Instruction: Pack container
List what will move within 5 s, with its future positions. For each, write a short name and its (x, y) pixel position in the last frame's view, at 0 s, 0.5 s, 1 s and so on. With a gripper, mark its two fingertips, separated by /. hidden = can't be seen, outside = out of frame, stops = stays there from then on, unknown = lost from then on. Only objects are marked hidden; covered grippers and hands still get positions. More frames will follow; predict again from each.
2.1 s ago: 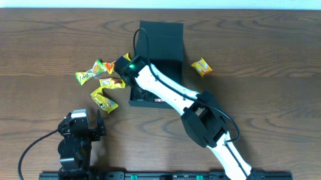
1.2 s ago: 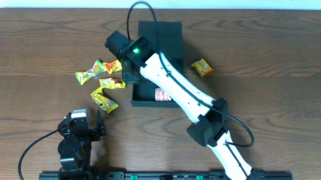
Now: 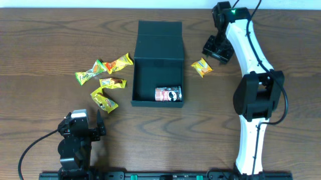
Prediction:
small yellow cracker packet: (202, 67) (202, 67) (202, 67) (202, 67) (201, 67) (201, 67) (202, 67) (195, 65) (168, 67) (150, 75) (146, 89)
robot's right gripper: (206, 58)/(221, 65) (197, 56)/(215, 70) (193, 59)/(208, 75) (194, 58)/(208, 74) (193, 56)/(208, 71) (194, 61)/(208, 75) (197, 66)/(205, 73) (197, 54)/(206, 58) (161, 57)/(172, 59) (144, 83)/(154, 83) (139, 91)/(149, 91)

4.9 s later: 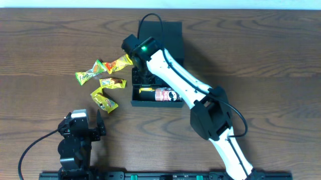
small yellow cracker packet: (146, 88) (145, 93) (144, 94) stops
robot's left gripper: (71, 113)/(98, 112) (71, 113)/(98, 112) (71, 113)/(98, 112) (71, 113)/(98, 112) (71, 113)/(98, 112) (71, 113)/(98, 112) (71, 113)/(98, 112) (71, 113)/(98, 112) (71, 113)/(98, 112) (71, 113)/(98, 112) (80, 113)/(105, 111)
robot's right gripper: (140, 89)/(150, 89) (140, 93)/(150, 93) (138, 94)/(148, 95) (137, 97)/(149, 98) (136, 97)/(150, 98) (140, 82)/(157, 84) (142, 41)/(169, 33) (147, 22)/(174, 3) (180, 52)/(208, 36) (175, 80)/(197, 67) (174, 80)/(197, 67)

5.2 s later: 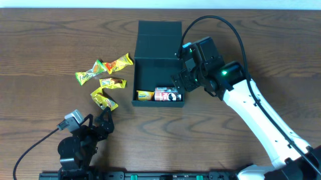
yellow and orange snack packet: (118, 64) (118, 64) (118, 64) (118, 64) (118, 64) (118, 64) (119, 64) (122, 63) (134, 55) (147, 48) (165, 63)
robot's left gripper: (90, 114)/(109, 109) (96, 109)/(113, 105) (72, 88)/(99, 83) (85, 64)/(110, 70) (101, 39)/(119, 54) (108, 51)/(122, 65) (113, 57)/(123, 67) (117, 64)/(118, 65) (113, 47)/(113, 47) (141, 44)/(142, 44) (166, 69)/(167, 69)
robot's right gripper: (174, 81)/(196, 69) (174, 82)/(197, 70) (176, 82)/(199, 70) (176, 80)/(198, 69) (191, 70)/(216, 61) (192, 69)/(218, 62) (192, 69)/(218, 62) (192, 68)/(218, 62) (192, 68)/(219, 62) (228, 59)/(256, 61) (234, 70)/(263, 72)

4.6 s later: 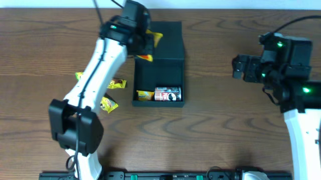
yellow and orange snack packet: (149, 46) (169, 67) (171, 71) (174, 75) stops
robot's left gripper: (150, 49)/(150, 49) (167, 70)/(168, 69) (169, 76)/(170, 76) (173, 77)/(174, 76) (170, 77)/(181, 76) (162, 69)/(171, 70) (96, 56)/(102, 57) (84, 73)/(95, 77) (81, 61)/(95, 76) (87, 67)/(98, 80) (87, 64)/(95, 74)
robot's right gripper: (233, 62)/(262, 64) (234, 70)/(263, 72) (234, 71)/(262, 73) (234, 71)/(262, 73) (233, 71)/(262, 73) (233, 71)/(261, 73) (233, 72)/(261, 72) (233, 72)/(261, 72) (233, 73)/(261, 74) (232, 75)/(261, 75) (232, 78)/(260, 79)

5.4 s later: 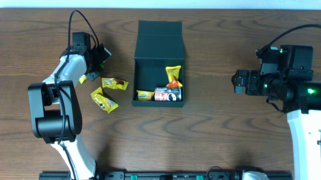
green and yellow snack packet: (91, 71) (108, 65) (129, 58) (159, 75) (161, 78) stops
robot's left gripper: (91, 70)/(92, 70) (91, 63)/(92, 64) (132, 50)/(132, 51) (161, 72)/(161, 72) (162, 73)/(162, 72) (163, 73)/(163, 73) (155, 75)/(173, 73) (155, 75)/(173, 76) (104, 59)/(130, 59) (105, 82)/(121, 74) (113, 85)/(126, 78)
robot's right gripper: (232, 78)/(260, 79) (235, 77)/(264, 78) (258, 75)/(288, 82) stops

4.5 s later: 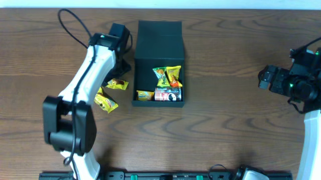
robot's left gripper: (104, 81)/(120, 73) (113, 85)/(126, 77) (114, 86)/(124, 80) (113, 87)/(121, 83) (113, 85)/(114, 85) (110, 72)/(111, 71) (112, 60)/(128, 59) (114, 80)/(124, 76) (111, 85)/(120, 80) (110, 85)/(118, 80) (114, 87)/(115, 87)

